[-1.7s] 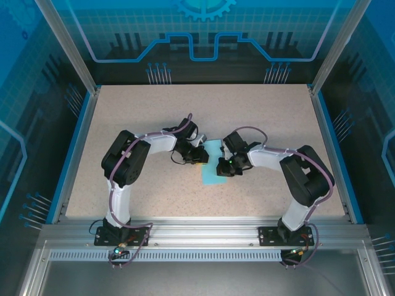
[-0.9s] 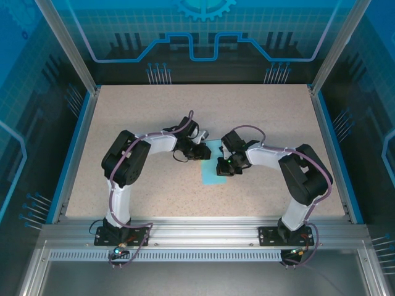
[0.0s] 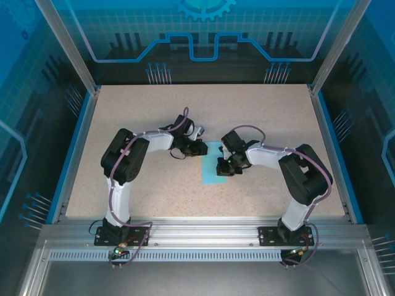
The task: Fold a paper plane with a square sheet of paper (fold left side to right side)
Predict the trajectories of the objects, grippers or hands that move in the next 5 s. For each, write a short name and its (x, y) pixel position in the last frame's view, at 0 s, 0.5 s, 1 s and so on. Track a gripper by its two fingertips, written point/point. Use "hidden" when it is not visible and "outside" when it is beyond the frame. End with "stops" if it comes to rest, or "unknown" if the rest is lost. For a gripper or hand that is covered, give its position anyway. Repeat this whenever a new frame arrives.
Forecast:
robot's left gripper: (204, 154)/(206, 153) (202, 148)/(204, 148) (200, 142)/(203, 142) (187, 131)/(192, 130) (190, 147)/(195, 145) (199, 161)/(204, 159) (198, 167)/(203, 165) (199, 168)/(203, 167) stops
robot's right gripper: (220, 174)/(220, 174) (220, 174)/(220, 175) (220, 175)/(220, 175) (218, 174)/(219, 174) (217, 172)/(219, 172) (225, 164)/(236, 167) (224, 165)/(235, 169) (223, 167)/(234, 170) (223, 168)/(234, 171) stops

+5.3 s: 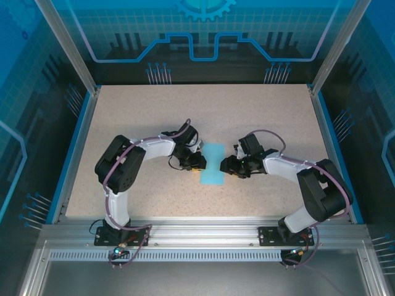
robot's left gripper: (200, 170)/(204, 169) (202, 167)/(206, 166) (202, 171)/(206, 170) (200, 173)/(204, 172) (200, 173)/(204, 172) (200, 173)/(205, 172) (196, 168)/(206, 167) (198, 167)/(211, 174) (209, 173)/(221, 186) (208, 173)/(219, 186) (212, 174)/(215, 177)
robot's right gripper: (221, 169)/(230, 173) (222, 170)/(230, 173) (221, 170)/(230, 173) (219, 174)/(227, 177) (219, 175)/(226, 178) (217, 176)/(223, 178) (214, 167)/(220, 171) (213, 159)/(218, 162) stops

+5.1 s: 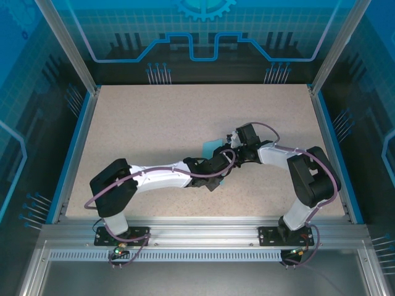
robot's left gripper: (212, 174)/(214, 175) (211, 174)/(211, 174) (206, 170)/(206, 170) stops
robot's right gripper: (212, 159)/(218, 162) (213, 158)/(219, 162) (223, 157)/(229, 159) (220, 178)/(221, 179) (220, 180)/(221, 180) (223, 180)/(224, 180) stops

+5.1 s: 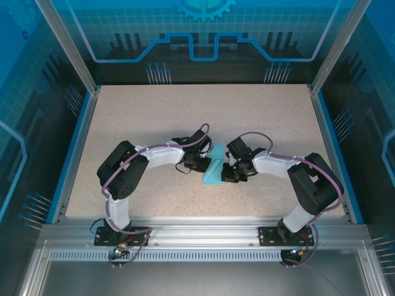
robot's left gripper: (204, 168)/(204, 168) (204, 168)/(204, 168) (204, 168)/(204, 168) (204, 168)/(204, 168) (204, 168)/(204, 168) (204, 168)/(205, 168) (205, 168)/(205, 168) (204, 167)/(205, 168) (203, 166)/(206, 167) (209, 177)/(211, 178) (208, 180)/(210, 180)
robot's right gripper: (224, 180)/(225, 180) (223, 180)/(224, 180) (216, 167)/(217, 167) (212, 166)/(213, 167) (210, 165)/(211, 165) (213, 167)/(213, 168) stops

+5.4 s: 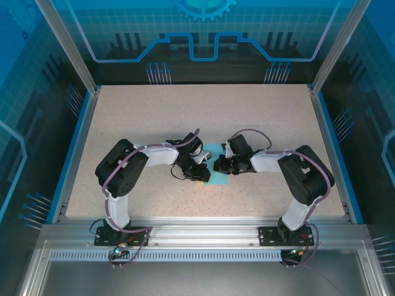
robot's right gripper: (214, 169)/(215, 169) (215, 170)/(215, 170) (215, 170)/(215, 170) (215, 170)/(215, 170) (216, 169)/(217, 169) (212, 175)/(212, 175) (212, 177)/(212, 177) (212, 176)/(213, 176) (215, 174)/(215, 174) (220, 170)/(220, 170) (225, 164)/(226, 164)

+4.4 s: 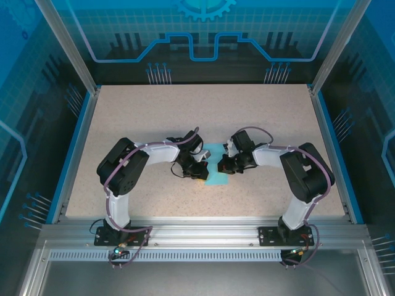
robot's left gripper: (205, 180)/(206, 180) (205, 180)/(206, 180) (206, 180)/(206, 180) (206, 180)/(206, 180) (206, 180)/(206, 180) (212, 177)/(212, 177) (211, 180)/(211, 180) (202, 186)/(202, 186) (198, 171)/(204, 171) (202, 163)/(209, 162) (204, 164)/(208, 164)
robot's right gripper: (219, 171)/(219, 171) (224, 165)/(225, 165) (228, 162)/(228, 162) (219, 169)/(219, 169) (217, 169)/(218, 169) (217, 169)/(218, 169) (217, 169)/(218, 170) (217, 170)/(217, 170) (217, 163)/(222, 164) (222, 164)/(232, 166) (223, 163)/(232, 165)

